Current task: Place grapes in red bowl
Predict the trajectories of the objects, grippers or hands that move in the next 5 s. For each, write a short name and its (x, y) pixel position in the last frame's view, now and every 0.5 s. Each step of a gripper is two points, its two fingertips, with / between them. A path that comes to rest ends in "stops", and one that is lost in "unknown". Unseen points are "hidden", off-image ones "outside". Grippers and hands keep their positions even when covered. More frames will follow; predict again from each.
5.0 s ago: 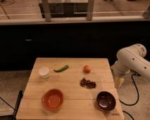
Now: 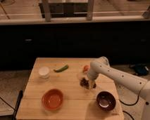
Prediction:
robot's right gripper: (90, 88)/(84, 75) (89, 89)/(84, 75) (89, 89)/(84, 76) (89, 89)/(84, 76) (90, 89)/(84, 76) (90, 89)/(84, 76) (90, 90)/(85, 77) (90, 90)/(85, 77) (91, 90)/(85, 77) stops

